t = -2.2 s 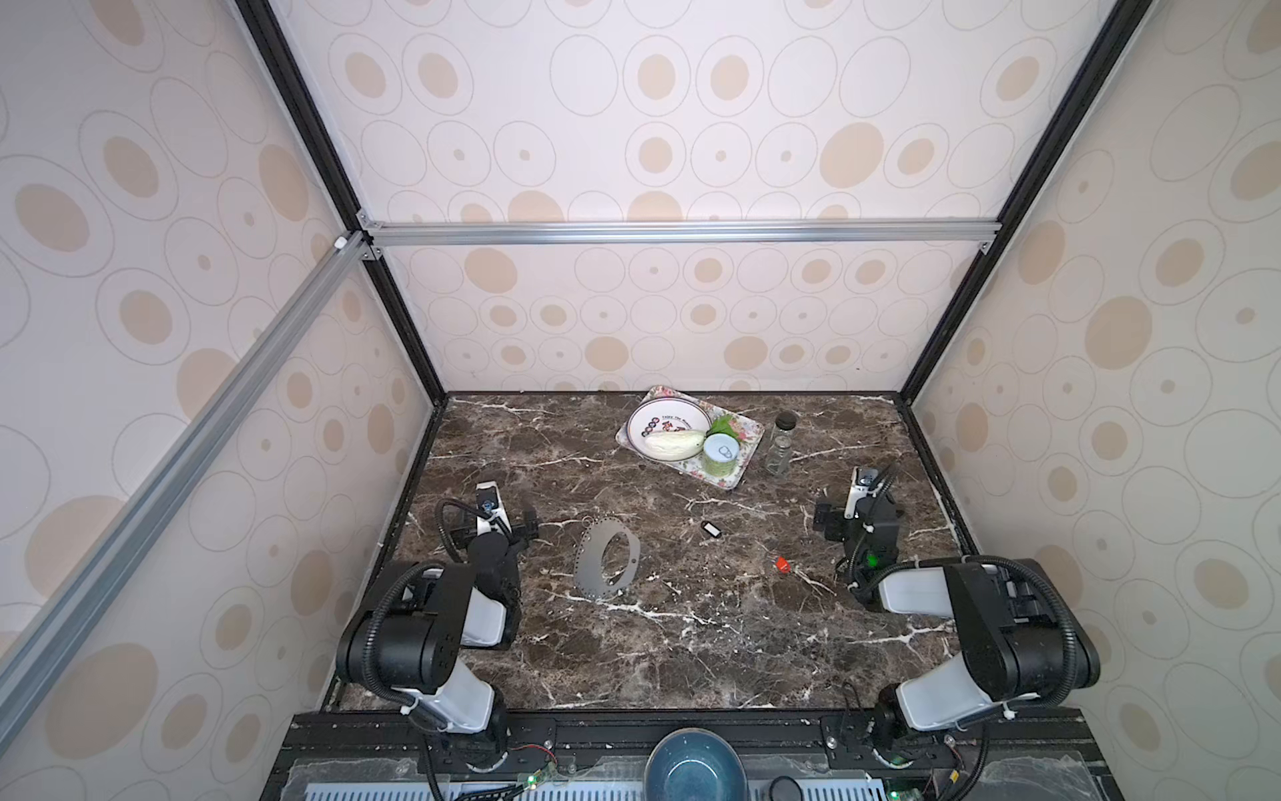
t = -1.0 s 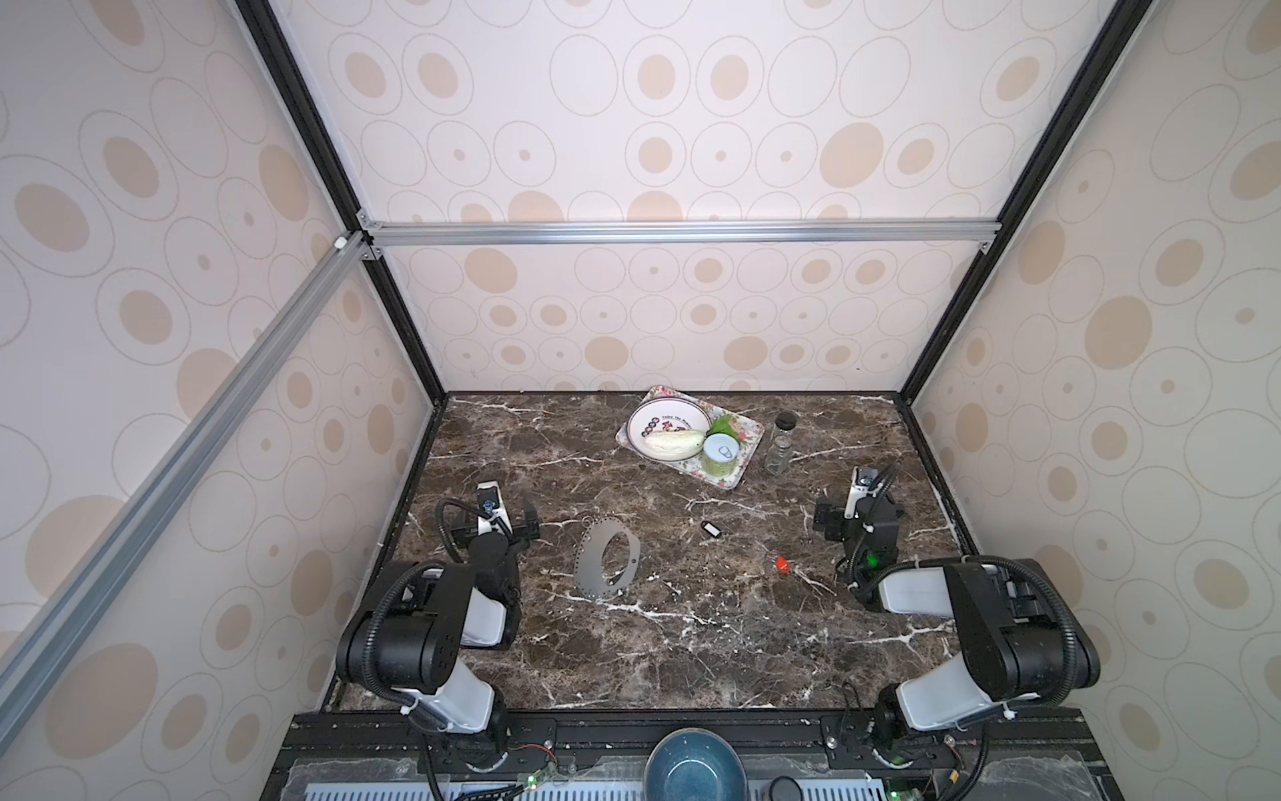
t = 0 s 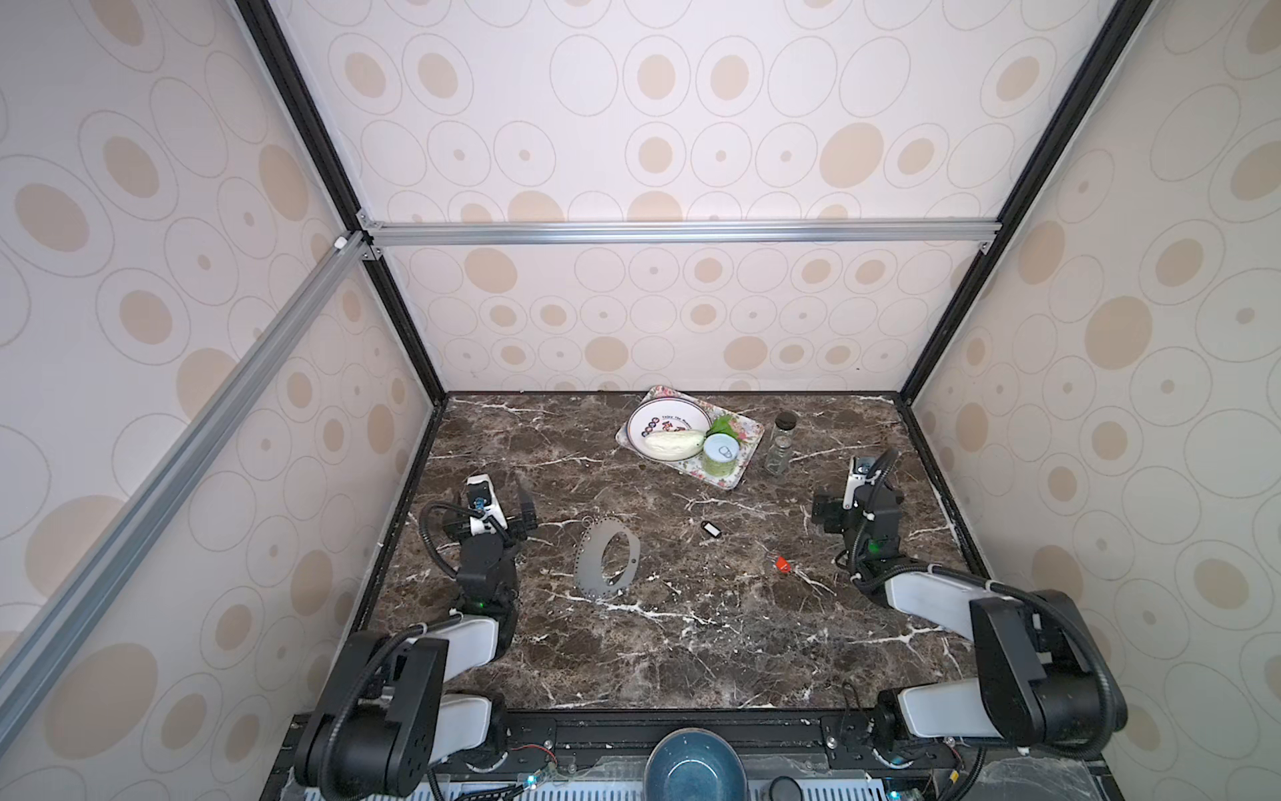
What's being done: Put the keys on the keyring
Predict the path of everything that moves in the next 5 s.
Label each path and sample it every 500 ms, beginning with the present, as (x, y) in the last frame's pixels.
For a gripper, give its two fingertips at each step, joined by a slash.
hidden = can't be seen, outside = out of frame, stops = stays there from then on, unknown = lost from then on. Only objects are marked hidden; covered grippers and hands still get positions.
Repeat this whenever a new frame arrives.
robot's left gripper: (463, 493)/(517, 481) (474, 503)/(523, 491) (472, 520)/(517, 502) (488, 530)/(521, 515) (533, 499)/(559, 489) (556, 514)/(579, 504) (575, 516)/(598, 507) (608, 519)/(632, 514) (637, 528)/(659, 527) (601, 515)/(631, 512) (607, 543)/(634, 541)
robot's right gripper: (823, 487)/(874, 490) (830, 462)/(879, 474) (858, 477)/(905, 501) (745, 503)/(782, 500) (682, 527)/(707, 517) (653, 514)/(671, 509) (633, 519)/(650, 515) (654, 530)/(672, 526) (678, 530)/(696, 528) (658, 526)/(674, 525) (642, 523)/(658, 521)

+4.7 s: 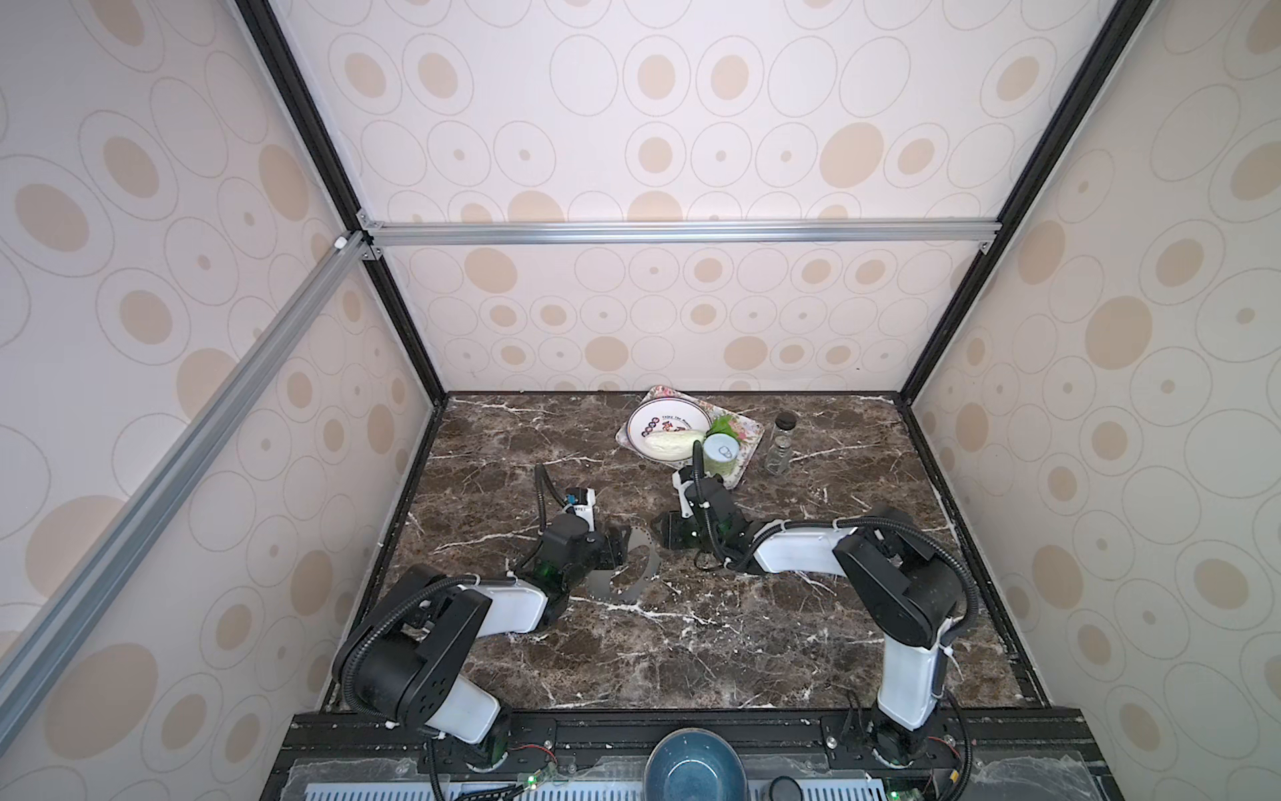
metal keyring plate: (622, 559) (633, 563) (637, 563) (640, 561) (651, 552) (673, 549) (687, 553) stops
robot's left gripper: (600, 531)/(629, 528) (611, 543)/(638, 541) (612, 545)/(638, 543) (600, 532)/(628, 531) (543, 513)/(585, 519) (541, 514)/(585, 525) (585, 480)/(625, 495) (573, 427)/(619, 436) (565, 422)/(618, 438) (618, 437)/(658, 468) (646, 454)/(670, 489)
robot's right gripper: (650, 524)/(667, 523) (640, 522)/(654, 521) (645, 524)/(649, 524) (650, 525)/(650, 525) (668, 515)/(668, 515) (693, 524)/(693, 524) (708, 526)/(708, 526) (710, 521)/(710, 521) (707, 512)/(707, 512) (725, 515)/(725, 515) (711, 525)/(711, 525)

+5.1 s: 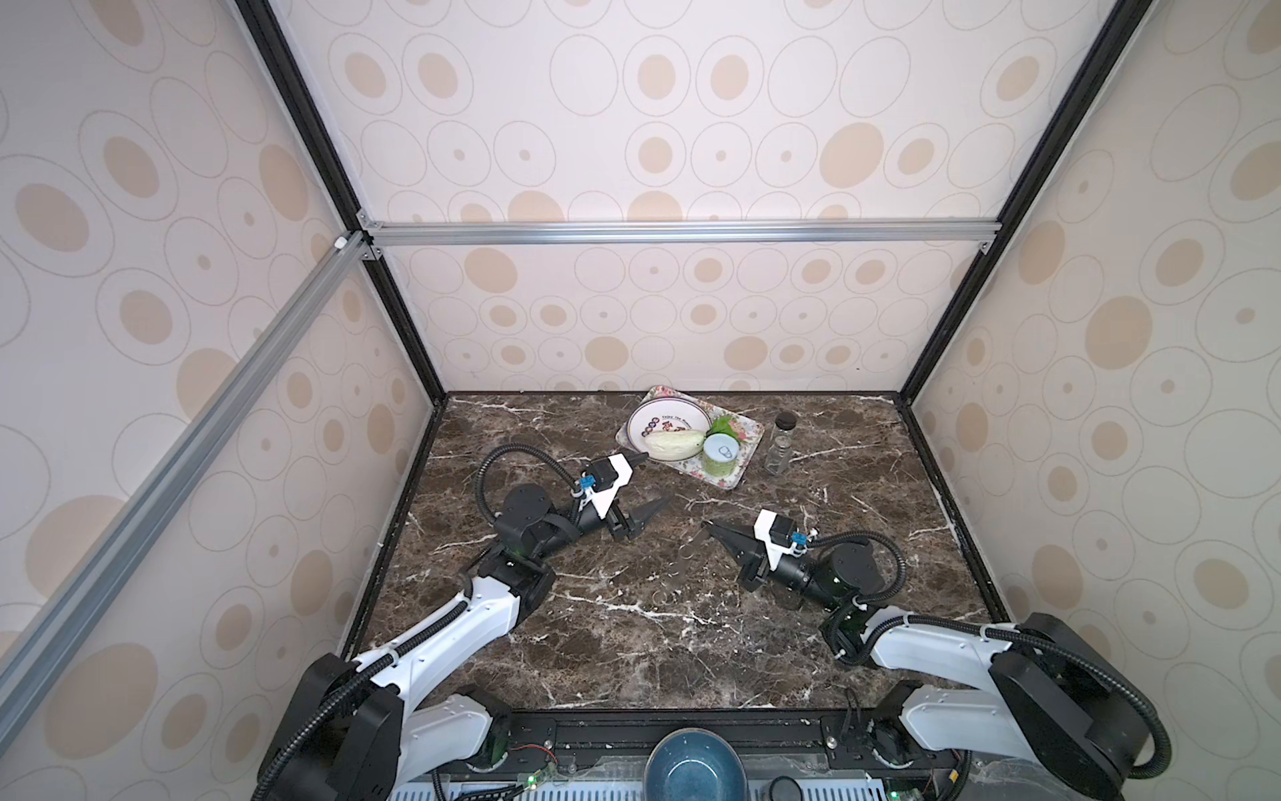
robot's left gripper: (651, 459)/(672, 494) (667, 480)/(678, 511) (679, 487)/(686, 517) (686, 513)/(691, 539) (697, 529)/(699, 543) (698, 539)/(698, 542) (698, 541)/(698, 541) (705, 536)/(705, 536) (714, 537)/(715, 537) stops
robot's right gripper: (709, 526)/(709, 526) (704, 529)/(704, 529) (705, 530)/(705, 530) (706, 530)/(706, 530) (704, 535)/(704, 535) (702, 540)/(702, 540) (700, 546)/(703, 536) (725, 532)/(731, 521) (727, 546)/(733, 536) (724, 546)/(728, 538) (720, 546)/(720, 546)

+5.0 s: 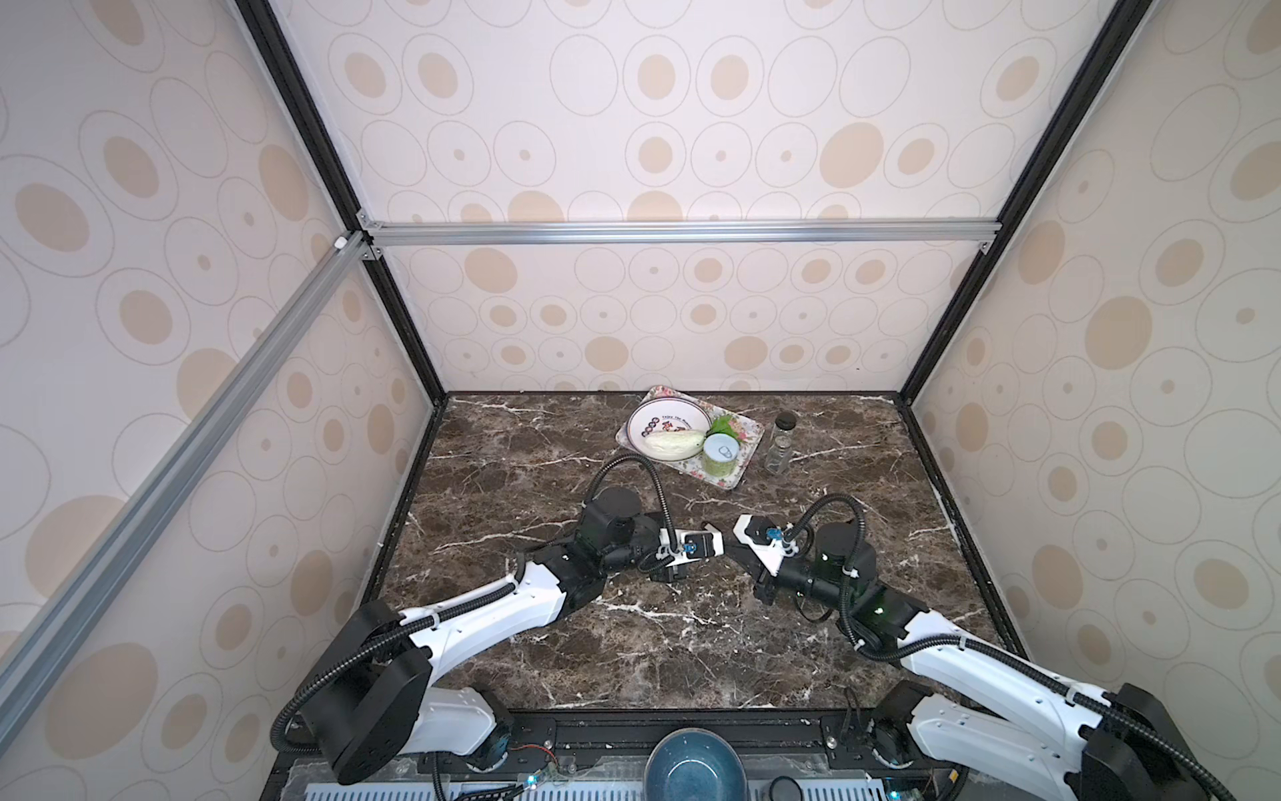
robot's left gripper: (716, 541)/(716, 541) (715, 540)/(715, 540) (716, 540)/(716, 540) (714, 521)/(717, 540) (642, 464)/(670, 502) (657, 453)/(675, 480) (671, 479)/(679, 499) (685, 506)/(688, 523) (688, 518)/(689, 530) stops
robot's right gripper: (720, 546)/(720, 546) (719, 545)/(719, 545) (716, 544)/(718, 539) (717, 534)/(717, 534) (721, 527)/(721, 527) (713, 519)/(713, 519) (715, 518)/(715, 518) (707, 524)/(707, 524) (694, 530)/(694, 530) stops

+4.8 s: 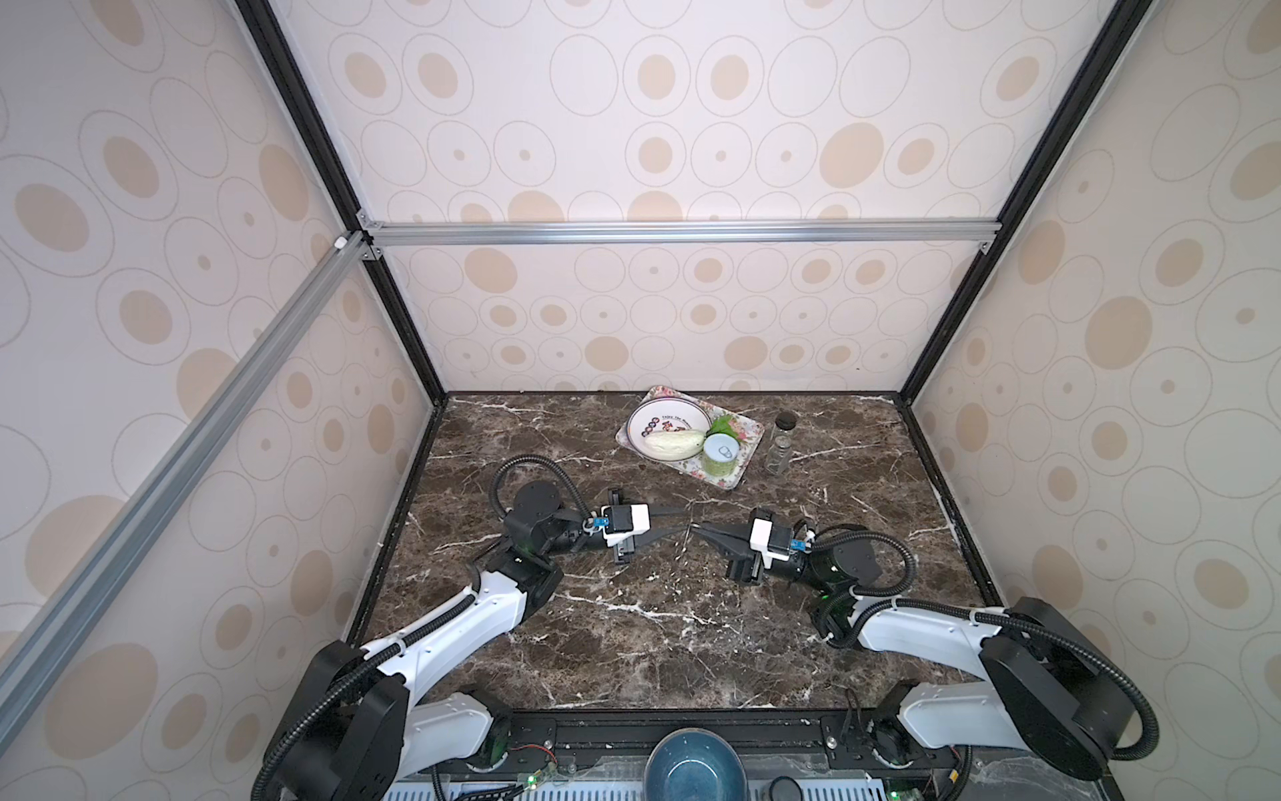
metal keyring plate: (686, 557) (686, 557) (688, 557) (690, 557) (691, 558) (685, 559) (673, 559) (660, 559) stops
robot's left gripper: (687, 518)/(688, 530) (688, 521)/(688, 533) (696, 534)/(695, 545) (690, 510)/(692, 523) (694, 525)/(694, 531) (694, 530)/(694, 530) (694, 525)/(694, 525) (688, 489)/(689, 492) (636, 435)/(665, 455) (640, 462)/(667, 473) (636, 486)/(663, 492)
robot's right gripper: (691, 529)/(691, 529) (691, 531)/(691, 531) (687, 535)/(687, 535) (696, 529)/(696, 529) (698, 532)/(698, 532) (696, 533)/(696, 533) (710, 531)/(715, 516) (722, 515)/(738, 500) (704, 470)/(723, 465) stops

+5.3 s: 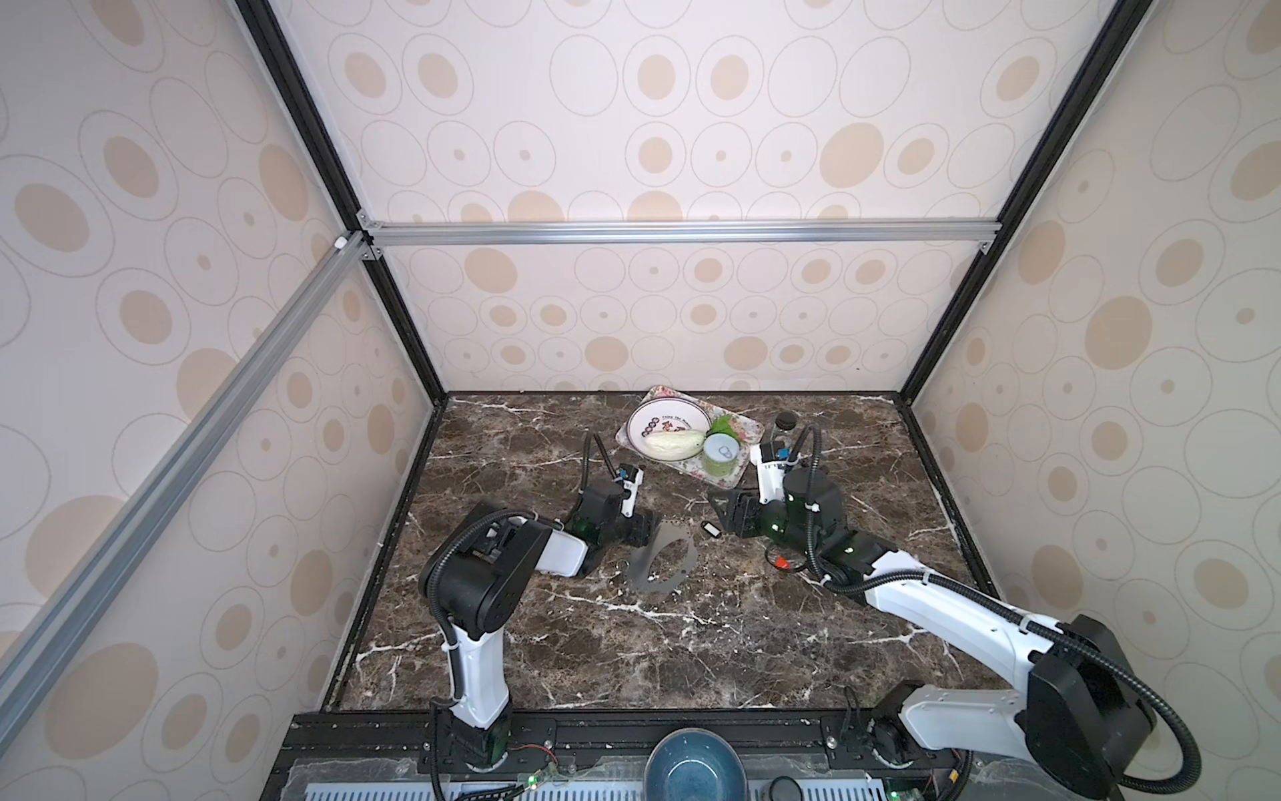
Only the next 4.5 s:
metal keyring plate: (660, 559) (673, 565) (683, 573) (683, 573) (683, 573) (680, 572) (680, 565) (682, 556) stops
robot's left gripper: (636, 511)/(662, 516) (651, 549)/(675, 557) (654, 552)/(678, 562) (641, 539)/(668, 549) (637, 539)/(665, 550) (632, 533)/(662, 543) (607, 470)/(654, 483) (614, 449)/(641, 463) (648, 468)/(662, 488) (660, 490)/(668, 515)
robot's right gripper: (711, 495)/(734, 492) (706, 520)/(722, 520) (690, 515)/(701, 516) (685, 526)/(694, 526) (690, 528)/(693, 528) (689, 526)/(689, 526) (694, 503)/(694, 503) stops

